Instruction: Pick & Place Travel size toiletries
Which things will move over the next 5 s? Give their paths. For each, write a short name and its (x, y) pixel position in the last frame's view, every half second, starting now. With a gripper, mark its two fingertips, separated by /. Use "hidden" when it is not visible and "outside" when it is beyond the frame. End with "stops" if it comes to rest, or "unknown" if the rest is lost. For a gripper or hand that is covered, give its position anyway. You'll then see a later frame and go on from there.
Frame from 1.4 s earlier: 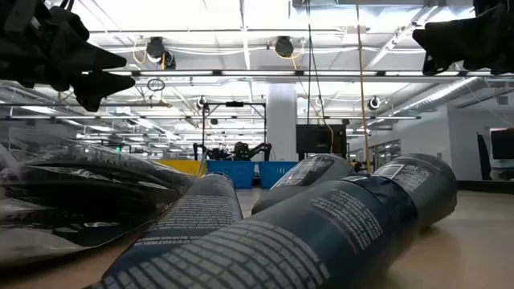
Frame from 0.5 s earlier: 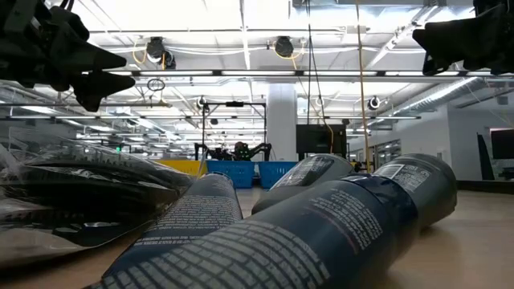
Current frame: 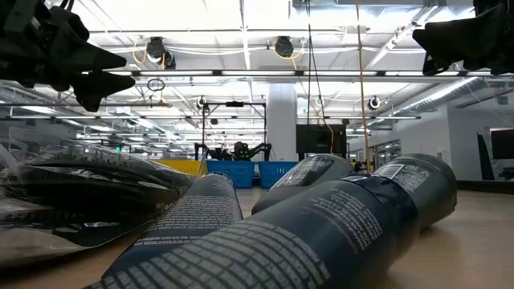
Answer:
robot's left gripper: (136, 81)/(125, 62) (136, 81)/(125, 62) (139, 83)/(131, 65) (141, 77)/(137, 61) (141, 70)/(137, 49) (175, 35)/(169, 12) (235, 62)/(234, 42) (253, 53)/(254, 33) stops
robot's right gripper: (424, 50)/(413, 55) (423, 51)/(413, 53) (423, 52)/(414, 50) (422, 29)/(413, 33) (414, 38)/(405, 43) (393, 39)/(384, 46) (407, 36)/(383, 50) (436, 74)/(387, 94) (452, 114)/(383, 136) (472, 134)/(391, 151) (461, 134)/(386, 148)

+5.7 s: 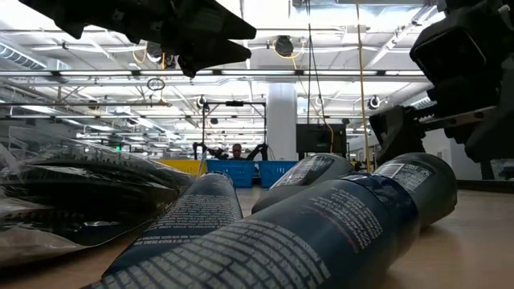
gray travel bottle: (408, 194) (408, 194) (408, 194) (422, 196) (420, 196) (399, 110) (369, 86) (339, 62) (309, 39) (308, 40) (307, 42)
robot's left gripper: (253, 53)/(254, 32) (253, 53)/(254, 33) (252, 55)/(254, 35) (252, 55)/(254, 35) (252, 55)/(254, 35) (252, 55)/(254, 35) (254, 44)/(258, 25) (252, 45)/(258, 31) (254, 34)/(257, 34) (253, 31)/(256, 39) (271, 35)/(275, 47)
robot's right gripper: (466, 159)/(384, 168) (467, 177)/(380, 182) (460, 180)/(380, 184) (464, 184)/(404, 187) (462, 182)/(402, 185) (440, 96)/(389, 108) (362, 70)/(345, 76) (331, 63)/(324, 69) (329, 28)/(323, 41) (324, 26)/(319, 42) (322, 23)/(317, 39)

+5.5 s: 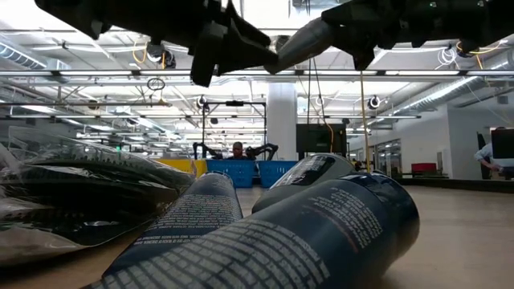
gray travel bottle: (305, 44) (334, 55) (369, 93) (394, 183) (394, 183) (395, 182) (398, 182) (401, 182) (406, 181) (410, 181) (364, 155)
robot's left gripper: (272, 42)/(278, 56) (329, 51)/(344, 63) (336, 80)/(353, 82) (346, 77)/(366, 72) (348, 114)/(369, 107) (371, 155)/(398, 151) (374, 168)/(403, 168) (369, 188)/(398, 187) (367, 196)/(387, 197) (375, 193)/(392, 196) (333, 153)/(345, 157)
robot's right gripper: (321, 16)/(316, 32) (317, 16)/(315, 25) (319, 37)/(319, 37) (322, 55)/(321, 56) (319, 59)/(319, 62) (318, 54)/(318, 59) stops

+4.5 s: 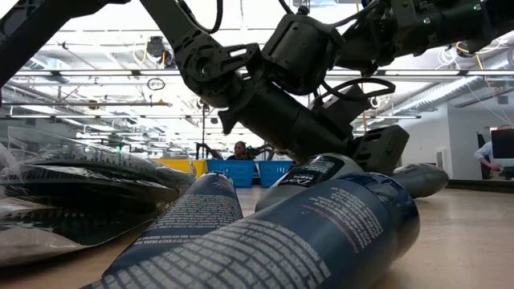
gray travel bottle: (410, 181) (364, 155) (315, 137) (265, 121) (242, 127) (236, 148) (234, 154) hidden hidden hidden hidden
robot's left gripper: (375, 193)/(392, 196) (333, 153)/(345, 157) (279, 133)/(287, 138) (244, 113)/(251, 117) (219, 133)/(229, 134) (222, 148)/(232, 148) (217, 152)/(233, 151) (222, 152)/(238, 151) (245, 153)/(259, 149) (261, 149)/(274, 141) (268, 143)/(282, 132)
robot's right gripper: (319, 55)/(318, 60) (318, 54)/(318, 58) (318, 52)/(317, 57) (318, 53)/(318, 57) (317, 49)/(317, 54) (317, 45)/(316, 50) (317, 45)/(316, 50) (317, 47)/(316, 52) (338, 63)/(331, 70) (370, 93)/(344, 105) (377, 135)/(324, 150)

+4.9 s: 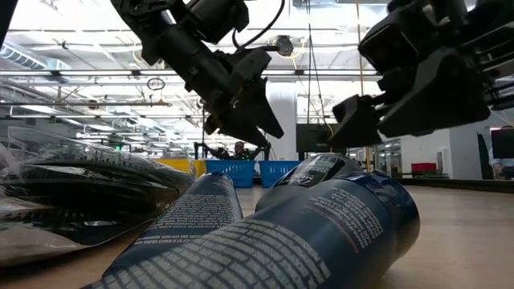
gray Dove bottle: (312, 186) (312, 186) (312, 186) (312, 186) (312, 187) (311, 187) (310, 185) (300, 139) (297, 109) (297, 66) (302, 35)
robot's left gripper: (267, 144)/(280, 134) (270, 141)/(283, 130) (272, 139)/(286, 127) (273, 138)/(286, 126) (273, 138)/(286, 126) (273, 138)/(286, 126) (273, 138)/(286, 126) (276, 134)/(289, 122) (291, 92)/(301, 70) (284, 46)/(292, 20) (288, 33)/(295, 5)
robot's right gripper: (379, 131)/(332, 146) (365, 161)/(311, 167) (384, 157)/(319, 167) (395, 175)/(322, 185) (383, 183)/(310, 189) (370, 191)/(295, 198) (358, 196)/(306, 200) (331, 143)/(295, 149) (313, 122)/(297, 120) (304, 66)/(297, 65) (308, 28)/(305, 27)

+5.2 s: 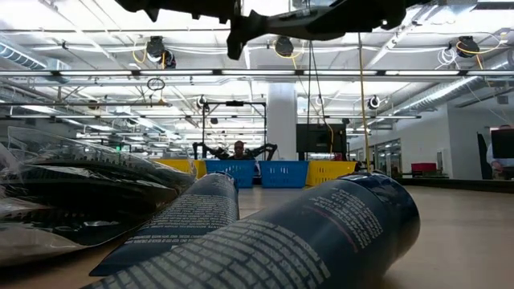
gray Dove bottle: (304, 22) (296, 11) (296, 11) (295, 11) (291, 19) (276, 52) (261, 85) (249, 111) (243, 127) (237, 143) (234, 153)
robot's left gripper: (292, 20)/outside (293, 17)/outside (294, 9)/outside (294, 8)/outside (292, 15)/(295, 2) (287, 36)/(290, 26) (267, 76)/(272, 70) (231, 106)/(237, 105) (221, 115)/(228, 115) (228, 137)/(234, 138) (227, 139)/(239, 141)
robot's right gripper: (308, 30)/(307, 27) (302, 14)/(302, 12) (302, 15)/(302, 12) (301, 13)/(302, 10) (303, 19)/(303, 15) (304, 25)/(307, 18) (309, 10)/(311, 7) (316, 5)/(315, 8) stops

